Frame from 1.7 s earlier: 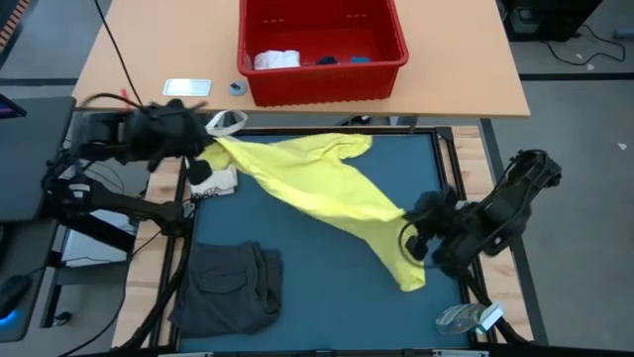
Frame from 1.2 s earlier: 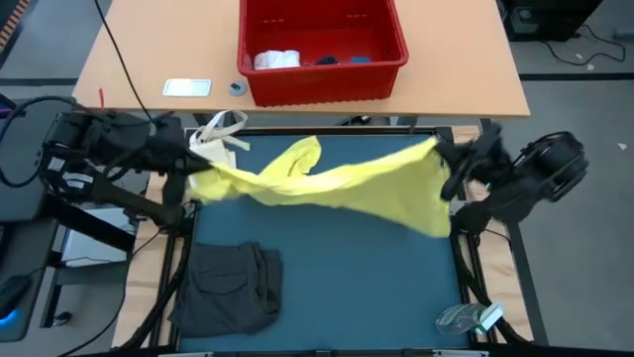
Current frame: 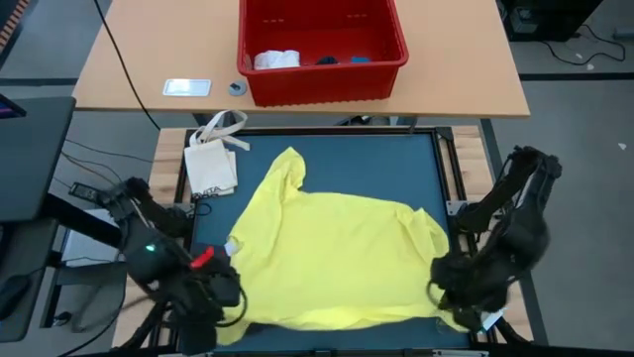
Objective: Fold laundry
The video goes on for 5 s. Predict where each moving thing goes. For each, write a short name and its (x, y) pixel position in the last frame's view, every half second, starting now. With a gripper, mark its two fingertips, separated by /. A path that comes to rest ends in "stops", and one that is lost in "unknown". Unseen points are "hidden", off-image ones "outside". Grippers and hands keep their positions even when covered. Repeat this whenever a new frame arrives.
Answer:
yellow t-shirt: (329, 256) (327, 225) (326, 193) (324, 174) (322, 174) (320, 174) (320, 174) (321, 174) (321, 175) (321, 175) (323, 186)
robot's left gripper: (222, 319)/(222, 319) (237, 243)/(237, 243) (245, 129)/(245, 129) (246, 93)/(247, 95) (244, 128)/(251, 139) (244, 204)/(243, 214) (254, 215)/(254, 224) (253, 221)/(253, 222) (253, 220)/(253, 220) (255, 221)/(255, 221) (244, 217)/(244, 217)
robot's right gripper: (443, 309)/(443, 308) (433, 217)/(433, 217) (425, 139)/(425, 139) (412, 127)/(415, 126) (392, 144)/(404, 139) (366, 211)/(371, 201) (375, 221)/(379, 210) (432, 200)/(434, 199) (407, 213)/(412, 205) (401, 221)/(405, 212) (407, 238)/(408, 237)

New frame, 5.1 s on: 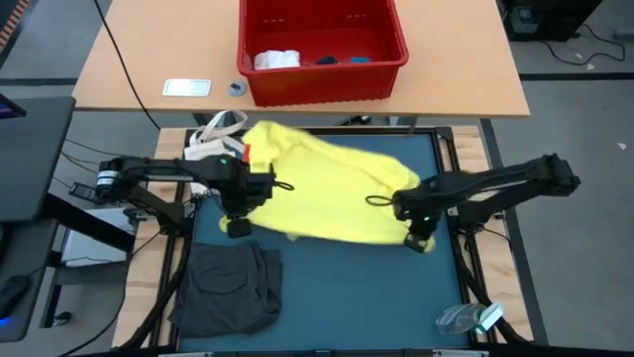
yellow t-shirt: (324, 188) (327, 200) (338, 134) (329, 121) (319, 189) (321, 194) (322, 187) (322, 185) (322, 185) (319, 186) (316, 186)
robot's left gripper: (239, 216)/(239, 216) (241, 214)/(241, 214) (238, 93)/(238, 93) (232, 128)/(232, 128) (229, 237)/(229, 237) (244, 221)/(244, 221) (246, 186)/(247, 187) (235, 182)/(241, 189) (232, 207)/(240, 213) (215, 201)/(215, 201) (213, 201)/(213, 202)
robot's right gripper: (416, 243)/(416, 242) (420, 229)/(420, 229) (436, 99)/(436, 99) (426, 143)/(426, 143) (417, 247)/(417, 247) (411, 239)/(411, 239) (404, 205)/(405, 204) (400, 189)/(408, 186) (401, 216)/(408, 212) (415, 221)/(420, 217) (410, 231)/(415, 226)

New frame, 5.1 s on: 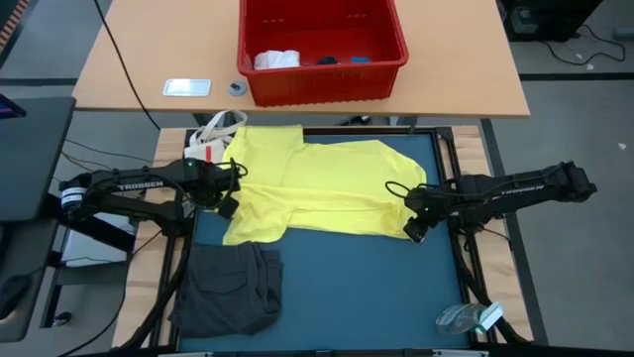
robot's left gripper: (213, 201)/(213, 202) (215, 200)/(216, 201) (217, 199)/(218, 200) (217, 199)/(218, 200) (226, 199)/(226, 199) (227, 194)/(234, 199) (221, 192)/(229, 198) (266, 183)/(270, 190) (282, 207)/(285, 213) (258, 215)/(261, 219) (260, 212)/(263, 217)
robot's right gripper: (406, 233)/(411, 227) (405, 229)/(407, 227) (429, 214)/(433, 212) (402, 208)/(409, 201) (406, 222)/(403, 212) (405, 216)/(405, 213) (430, 187)/(432, 186) (390, 198)/(399, 191) (396, 209)/(406, 204) (396, 219)/(403, 212) (404, 218)/(405, 218)

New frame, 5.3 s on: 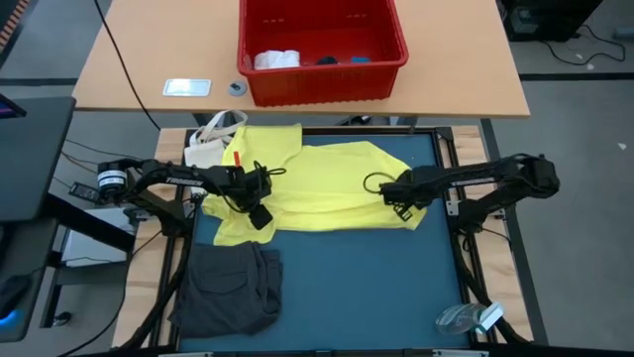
robot's left gripper: (260, 212)/(263, 216) (264, 207)/(268, 212) (265, 204)/(269, 209) (330, 223)/(328, 230) (356, 222)/(357, 233) (353, 228)/(353, 228) (346, 213)/(346, 213) (343, 216)/(343, 216) (343, 216)/(343, 216) (341, 217)/(341, 217) (347, 206)/(347, 206)
robot's right gripper: (422, 198)/(423, 198) (426, 221)/(433, 215) (417, 217)/(424, 207) (403, 237)/(402, 227) (412, 240)/(410, 232) (416, 240)/(416, 233) (431, 247)/(433, 244) (408, 253)/(410, 242) (402, 251)/(402, 245) (416, 250)/(415, 249) (427, 255)/(426, 254)

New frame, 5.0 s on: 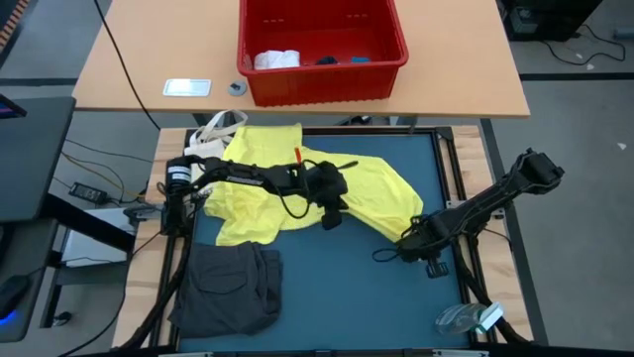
yellow t-shirt: (310, 189) (311, 191) (313, 194) (314, 200) (313, 206) (315, 204) (325, 197) (325, 197) (325, 197) (328, 196) (339, 192)
robot's left gripper: (347, 206)/(347, 206) (348, 209)/(348, 209) (353, 206)/(353, 206) (334, 233)/(334, 233) (324, 240)/(324, 240) (326, 241)/(326, 242) (311, 228)/(313, 236) (252, 219)/(256, 226) (242, 200)/(247, 205) (219, 191)/(225, 195) (254, 202)/(257, 206)
robot's right gripper: (427, 255)/(426, 254) (436, 262)/(436, 262) (443, 253)/(443, 253) (441, 280)/(441, 279) (432, 302)/(428, 290) (389, 276)/(390, 268) (427, 239)/(429, 234) (378, 235)/(381, 230) (352, 226)/(356, 223) (366, 220)/(370, 217) (363, 209)/(367, 206)

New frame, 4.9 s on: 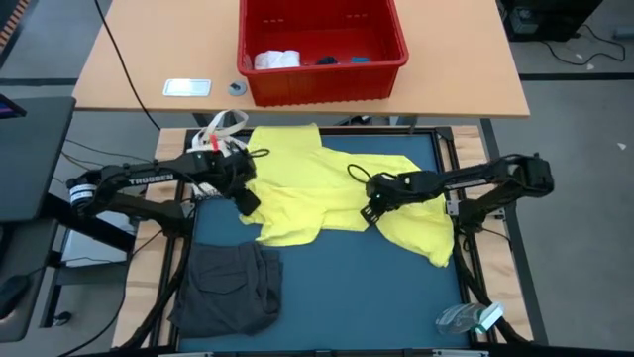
robot's left gripper: (248, 198)/(252, 202) (248, 217)/(251, 222) (214, 221)/(215, 221) (238, 209)/(239, 211) (213, 211)/(220, 220) (242, 225)/(244, 236) (243, 225)/(242, 236) (248, 225)/(248, 236) (252, 225)/(253, 235) (264, 223)/(263, 233) (267, 237)/(266, 248)
robot's right gripper: (369, 208)/(373, 204) (363, 217)/(366, 213) (358, 254)/(360, 250) (352, 239)/(353, 233) (326, 255)/(325, 247) (298, 257)/(297, 248) (287, 250)/(288, 242) (289, 260)/(288, 252) (298, 245)/(299, 245) (301, 212)/(301, 212) (302, 206)/(302, 206)

